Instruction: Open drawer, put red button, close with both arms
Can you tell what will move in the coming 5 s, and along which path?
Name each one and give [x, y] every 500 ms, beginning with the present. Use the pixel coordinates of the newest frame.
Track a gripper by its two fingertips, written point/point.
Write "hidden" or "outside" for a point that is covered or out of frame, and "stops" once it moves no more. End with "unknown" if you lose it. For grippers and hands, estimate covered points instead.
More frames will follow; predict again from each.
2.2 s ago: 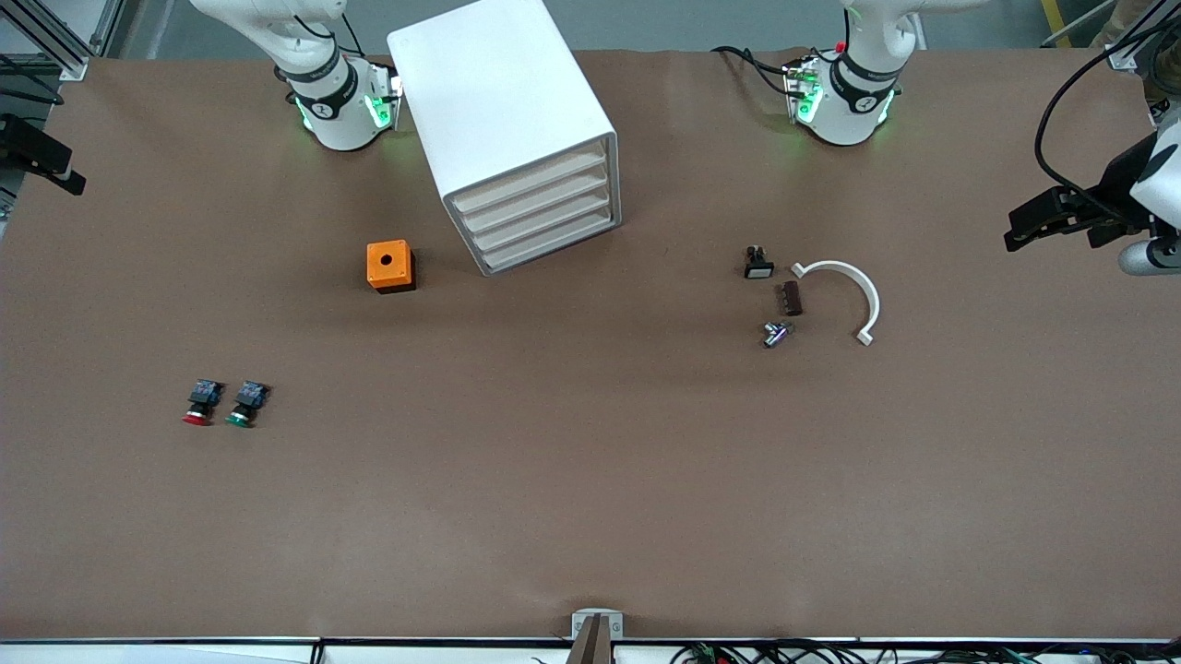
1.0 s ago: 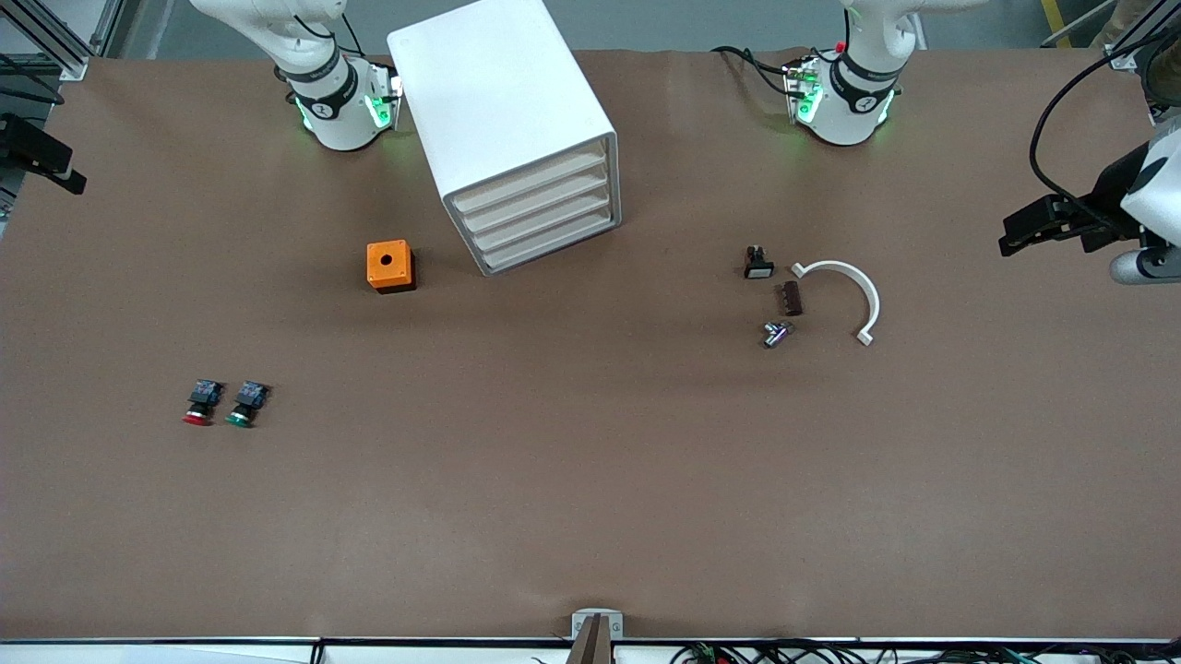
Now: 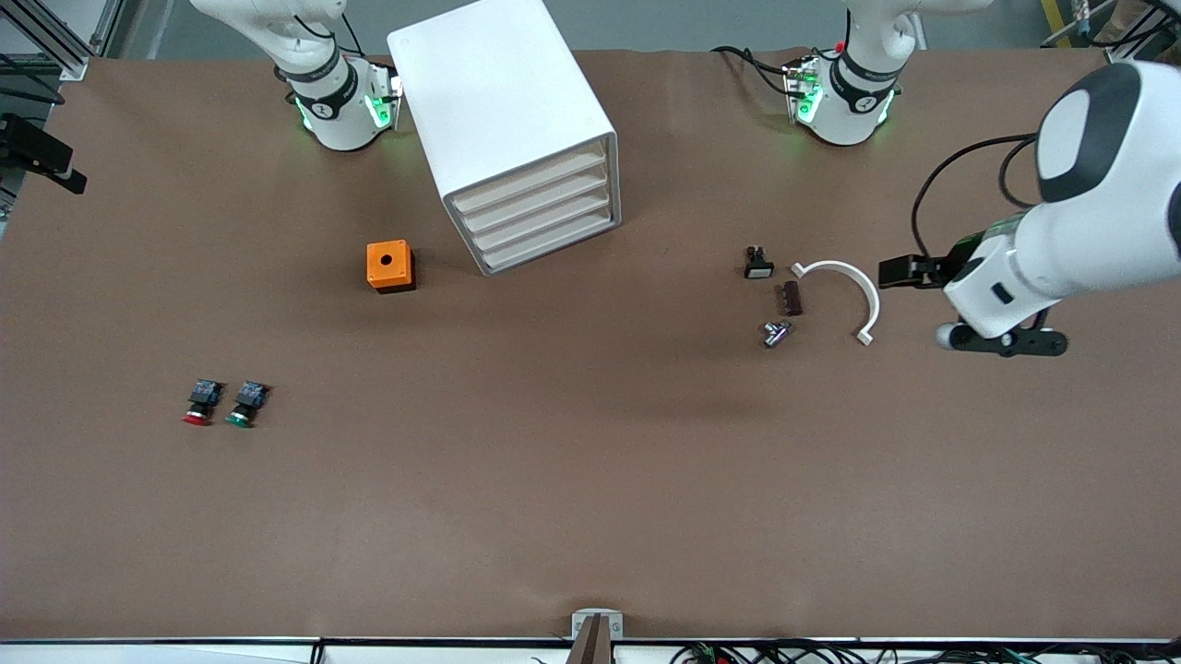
robot's left gripper: [884, 282]/[948, 286] [800, 290]/[858, 287] [719, 288]/[769, 262] [647, 283]/[687, 240] [602, 267]/[624, 216] [592, 261]/[602, 213] [586, 240]/[593, 199] [581, 219]/[584, 195] [578, 199]/[580, 178] [572, 176]/[573, 165] [572, 173]/[573, 168]

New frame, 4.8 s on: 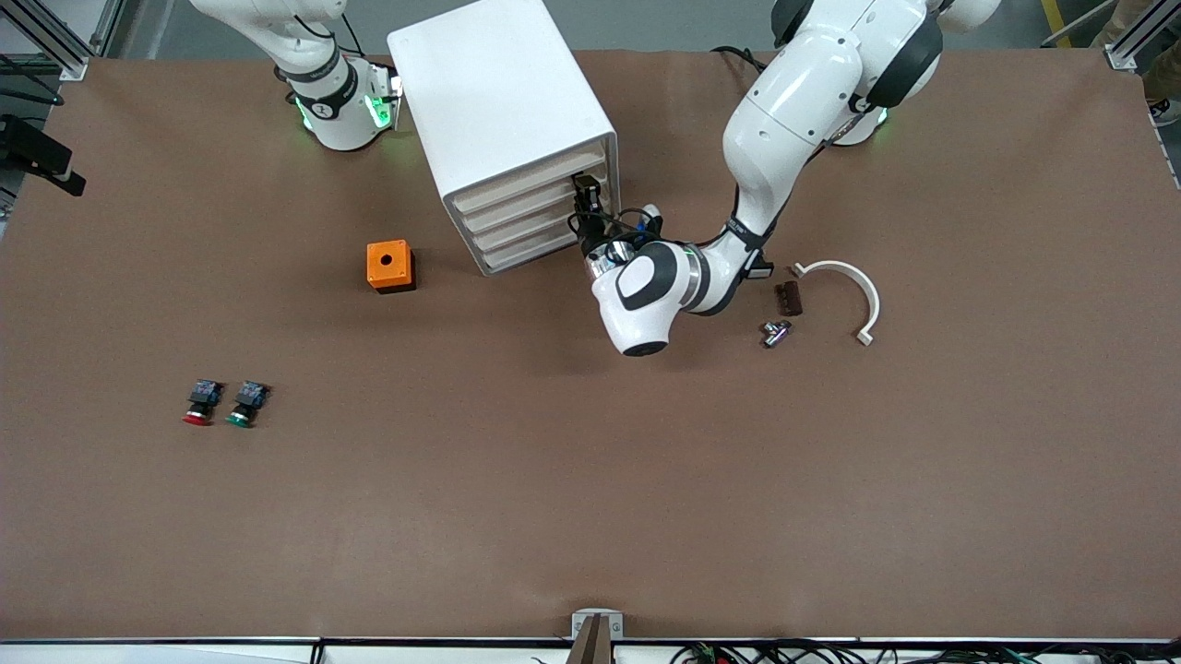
white drawer: [513, 140] [519, 155] [525, 170] [534, 190] [544, 212] stops
robot's left gripper: [572, 173]/[572, 167] [573, 174]/[573, 171] [580, 188]/[580, 185] [592, 220]/[592, 216] [601, 242]/[601, 236] [608, 253]/[608, 245] [605, 273]/[612, 239] [612, 307]/[633, 264] [636, 338]/[668, 293] [663, 377]/[703, 343] [703, 395]/[753, 372]
robot's right gripper: outside/[79, 188] outside/[78, 188] outside/[77, 188] outside/[77, 188] outside/[74, 192] [36, 256]/[109, 259] [12, 299]/[78, 309] [69, 346]/[124, 357] [118, 377]/[167, 388] [148, 393]/[194, 404] [168, 390]/[213, 398]

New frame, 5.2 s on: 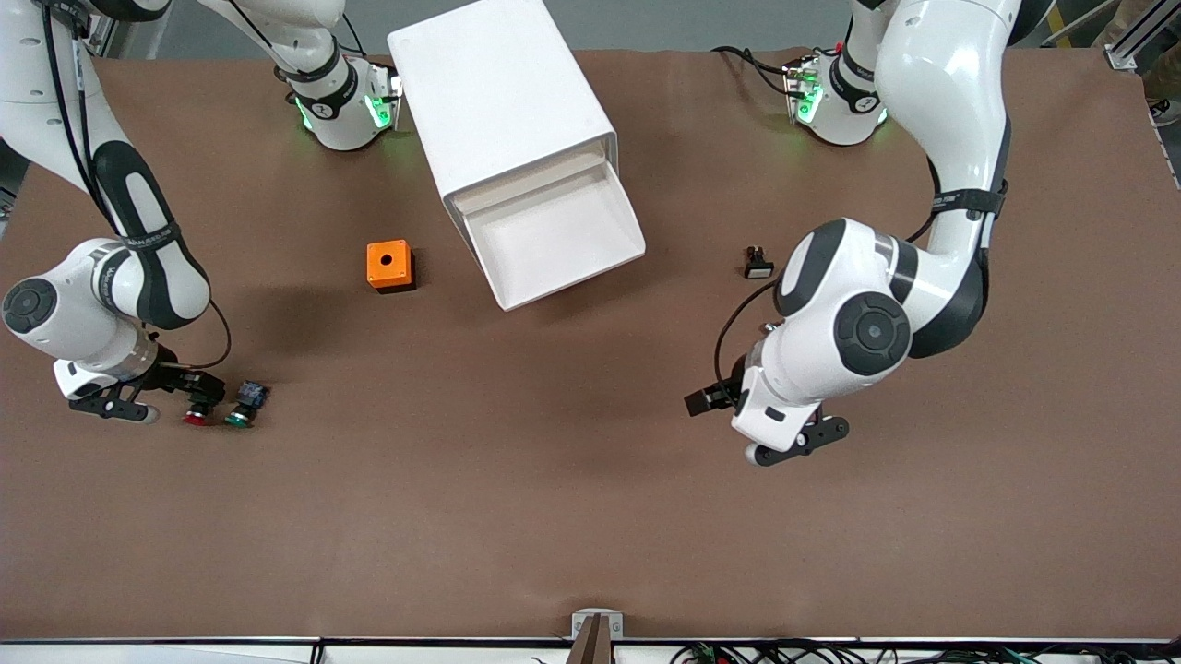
red push button: [201, 402] [201, 402] [201, 402] [193, 396] [207, 353] [259, 289] [400, 238] [480, 229] [527, 238] [551, 242] [554, 242]
robot's left gripper: [697, 405]/[751, 386] [684, 400]/[740, 384] [690, 402]/[745, 385] [687, 401]/[742, 385] [687, 401]/[743, 385] [685, 400]/[741, 384] [660, 383]/[716, 370] [651, 373]/[706, 362] [635, 362]/[690, 352] [629, 355]/[683, 346] [627, 353]/[681, 345]
robot's right gripper: [171, 388]/[216, 396] [180, 386]/[224, 395] [195, 390]/[220, 395] [193, 389]/[212, 393] [184, 343]/[205, 349] [268, 265]/[287, 279] [412, 219]/[429, 236] [489, 207]/[505, 224] [536, 227]/[551, 243] [556, 220]/[571, 235] [564, 222]/[577, 238]

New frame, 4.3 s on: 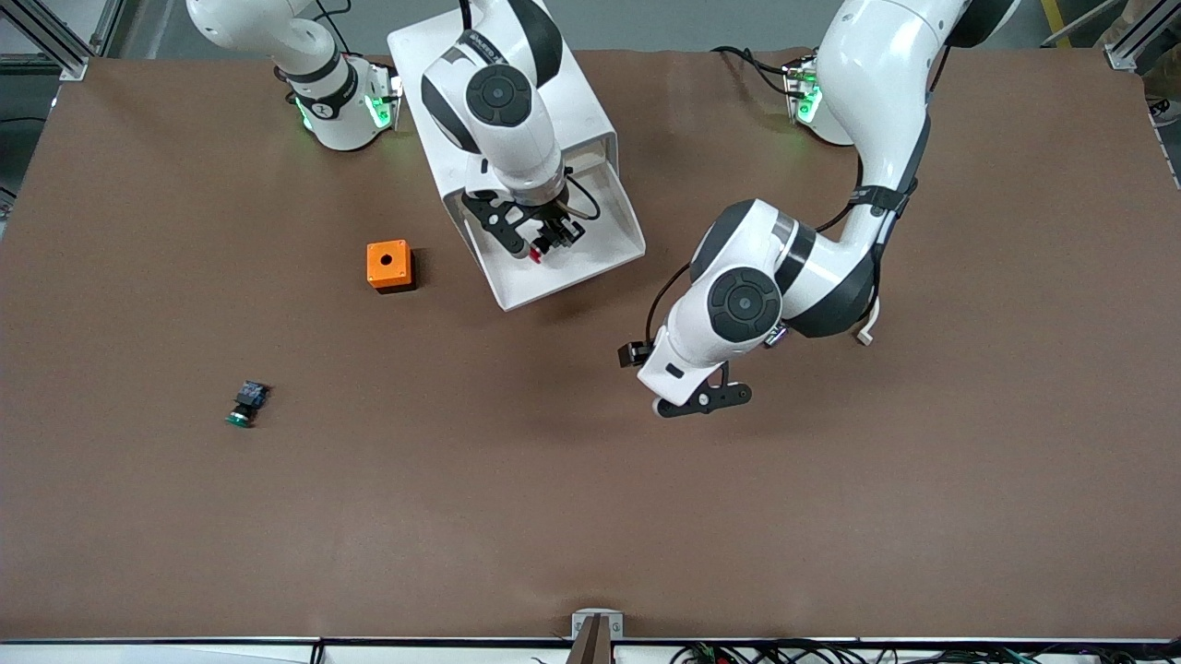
white drawer: [548, 220] [548, 220] [548, 220] [548, 220] [548, 220] [548, 220] [547, 218] [545, 216] [543, 211] [532, 185] [519, 155]
robot's left gripper: [634, 359]/[688, 349] [627, 353]/[681, 344] [627, 353]/[681, 345] [627, 353]/[681, 345] [619, 348]/[674, 340] [600, 332]/[654, 328] [581, 315]/[634, 313] [567, 300]/[619, 300] [557, 289]/[609, 291] [538, 264]/[588, 270] [527, 245]/[576, 254]
robot's right gripper: [552, 224]/[567, 239] [561, 218]/[575, 234] [564, 220]/[587, 248] [521, 214]/[563, 250] [381, 247]/[435, 280] [199, 266]/[260, 284] [66, 255]/[133, 266] [49, 251]/[120, 263] [38, 263]/[111, 271] outside/[74, 249] outside/[60, 227]

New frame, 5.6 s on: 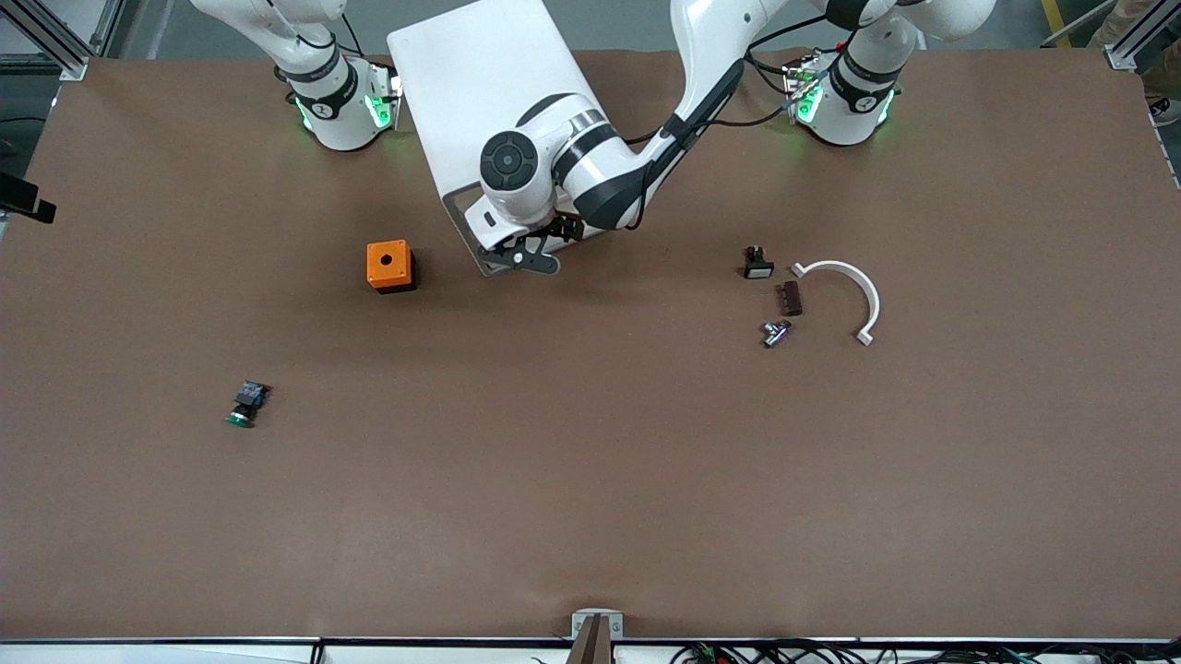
robot's left gripper: [516, 226]/[564, 235] [516, 225]/[564, 235] [530, 260]/[581, 265] [588, 321]/[645, 317] [745, 392]/[801, 371] [858, 377]/[917, 347] [877, 347]/[937, 316] [900, 357]/[957, 323] [906, 361]/[962, 326] [925, 396]/[975, 359] [938, 403]/[984, 364]
robot's right gripper: outside/[50, 214] outside/[42, 206] outside/[57, 186] stops

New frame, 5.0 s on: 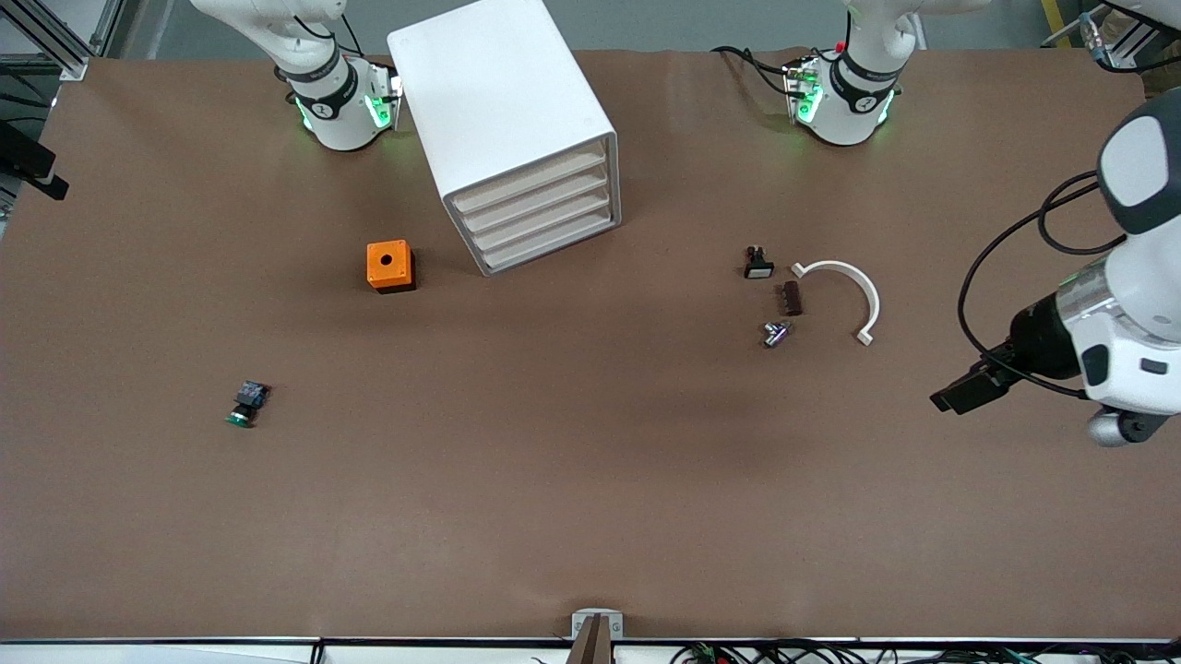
robot's left gripper: [940, 403]/[985, 365] [996, 402]/[1042, 367] [1030, 348]/[1097, 335] [1024, 281]/[1098, 275] [1011, 279]/[1091, 276] [1023, 280]/[1104, 275] [1033, 270]/[1117, 265] [1005, 280]/[1085, 277] [995, 260]/[1073, 258] [994, 243]/[1071, 240] [994, 243]/[1072, 240]

